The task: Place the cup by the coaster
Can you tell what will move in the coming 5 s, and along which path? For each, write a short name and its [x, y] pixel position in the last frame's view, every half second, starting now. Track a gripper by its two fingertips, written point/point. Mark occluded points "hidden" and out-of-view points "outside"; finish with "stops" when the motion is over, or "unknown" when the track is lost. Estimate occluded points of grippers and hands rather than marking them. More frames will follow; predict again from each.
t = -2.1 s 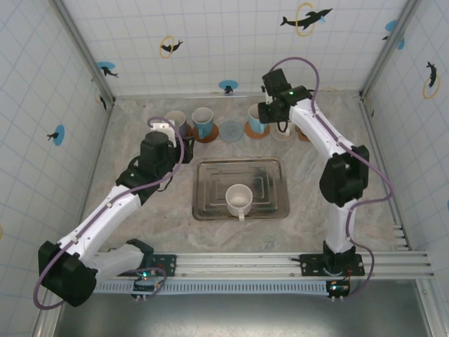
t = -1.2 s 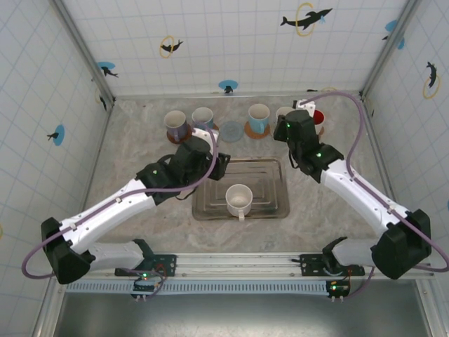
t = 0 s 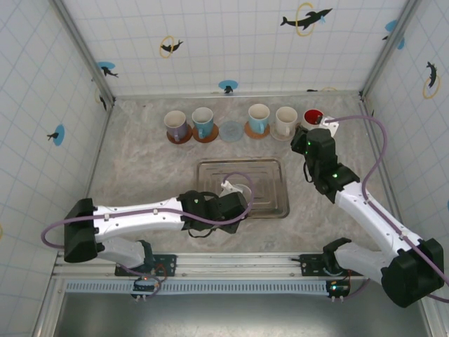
white mug: [239, 201] [239, 201] [239, 201] [239, 201] [239, 201] [239, 201] [240, 199] [241, 198] [235, 196] [226, 158] hidden
robot's left gripper: [223, 212]/[238, 219] [227, 215]/[243, 220] [229, 215]/[246, 221] [230, 215]/[246, 220] [230, 215]/[242, 218] [231, 211]/[242, 213] [233, 212]/[242, 214] [235, 212]/[239, 213] [228, 210]/[232, 211] [218, 175]/[222, 175] [220, 136]/[224, 136]

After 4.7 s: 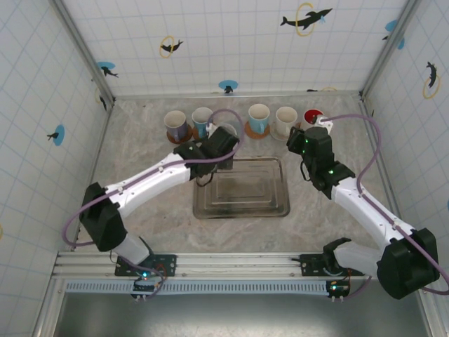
white mug: [224, 139] hidden hidden hidden hidden hidden [229, 121] stops
robot's left gripper: [219, 155]/[224, 155] [222, 130]/[226, 130] [226, 130]/[229, 131] [228, 129]/[232, 129] [227, 132]/[231, 132] [226, 131]/[233, 131] [222, 124]/[234, 125] [196, 117]/[220, 117] [147, 144]/[175, 140] [119, 167]/[145, 158] [125, 163]/[150, 157]
robot's right gripper: [293, 128]/[307, 134] [293, 129]/[307, 134] [295, 130]/[308, 135] [293, 132]/[306, 137] [292, 131]/[305, 137] [292, 130]/[305, 135] [291, 130]/[305, 136] [290, 129]/[312, 139] [314, 132]/[340, 140] [324, 146]/[350, 152] [322, 149]/[347, 154]

